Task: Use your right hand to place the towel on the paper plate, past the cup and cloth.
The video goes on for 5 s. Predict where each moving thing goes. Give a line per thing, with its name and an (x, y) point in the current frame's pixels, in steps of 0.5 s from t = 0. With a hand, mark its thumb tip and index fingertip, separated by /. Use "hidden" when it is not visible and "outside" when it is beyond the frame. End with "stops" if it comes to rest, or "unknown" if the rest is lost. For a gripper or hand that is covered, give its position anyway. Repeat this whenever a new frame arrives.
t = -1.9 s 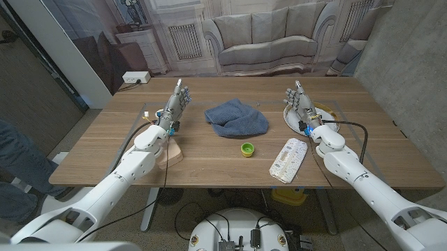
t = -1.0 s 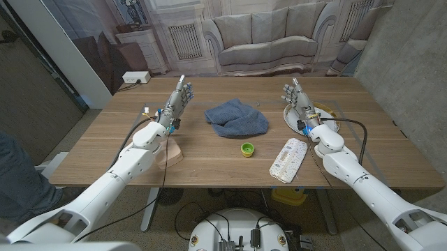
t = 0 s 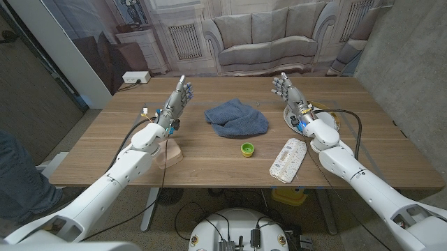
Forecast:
right robot hand: (283, 73)/(274, 78) (276, 73)/(269, 77) (270, 72)/(265, 76) (264, 73)/(260, 74) (257, 74)/(257, 73) (251, 76)/(253, 72) (247, 79)/(250, 71) (242, 82)/(248, 71) (239, 84)/(246, 72) (236, 88)/(243, 73) (232, 91)/(240, 76)

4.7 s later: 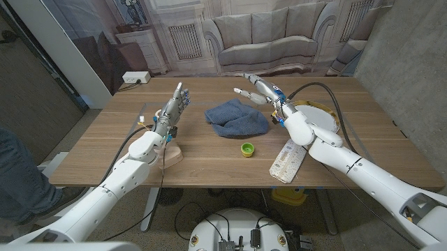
right robot hand: (234, 89)/(242, 75) (231, 93)/(239, 78) (229, 96)/(235, 81) (226, 99)/(232, 83) (225, 102)/(230, 85) (224, 105)/(228, 88) (223, 107)/(228, 90) (223, 109)/(227, 93) (222, 112)/(227, 95) (222, 115)/(227, 98) (223, 117)/(228, 101)

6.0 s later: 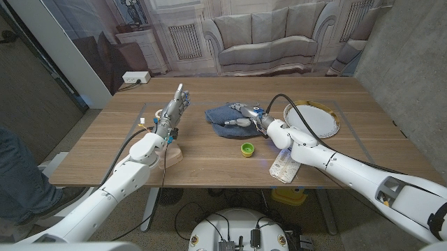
right robot hand: (225, 123)/(230, 106) (226, 125)/(230, 107) (229, 127)/(230, 107) (230, 126)/(229, 107) (231, 126)/(229, 107) (231, 125)/(228, 108) (232, 123)/(228, 108) (232, 122)/(227, 108) (233, 121)/(227, 108) (233, 118)/(227, 106) (234, 114)/(229, 101)

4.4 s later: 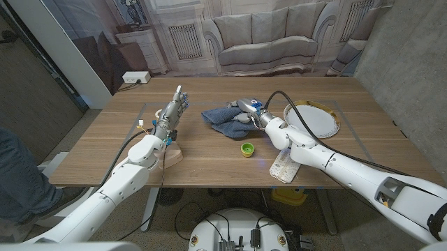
blue towel: (234, 120) (234, 116) (233, 112) (233, 106) (235, 102) (237, 97) (241, 93) (246, 92) (253, 91) (261, 90) (271, 90)
right robot hand: (233, 119)/(227, 107) (234, 115)/(228, 102) (234, 110)/(230, 97) (233, 104)/(229, 91) (234, 98)/(230, 85) (235, 93)/(232, 79) (238, 88)/(235, 75) (243, 87)/(242, 73) (249, 86)/(249, 72) (258, 84)/(258, 70) (269, 84)/(270, 70)

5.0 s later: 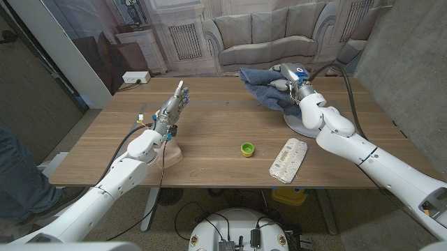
blue towel: (271, 90) (279, 90) (286, 91) (294, 91) (298, 93) (303, 94) (306, 96) (307, 99) (306, 102) (305, 107) (305, 110)
left robot hand: (182, 81)/(187, 88) (184, 80)/(190, 87) (187, 79)/(192, 86) (190, 78)/(195, 86) (191, 78)/(196, 85) (192, 78)/(197, 85) (192, 78)/(197, 85) stops
right robot hand: (269, 84)/(270, 70) (277, 85)/(279, 70) (286, 85)/(288, 71) (294, 86)/(297, 72) (299, 87)/(302, 73) (304, 88)/(308, 74) (308, 91)/(311, 77) (308, 94)/(311, 81) (306, 97)/(310, 85) (305, 101)/(308, 89) (305, 105)/(307, 93)

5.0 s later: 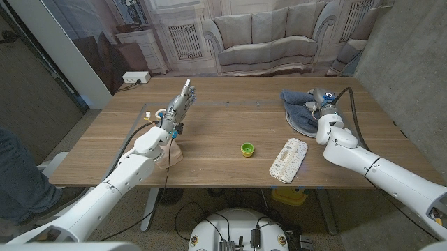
right robot hand: (305, 105)/(307, 93) (304, 107)/(307, 96) (301, 109)/(307, 98) (298, 110)/(306, 99) (297, 109)/(306, 98) (295, 109)/(305, 98) (295, 109)/(304, 98) (293, 109)/(303, 97) (290, 108)/(303, 96) (288, 106)/(302, 95) (288, 103)/(302, 92)

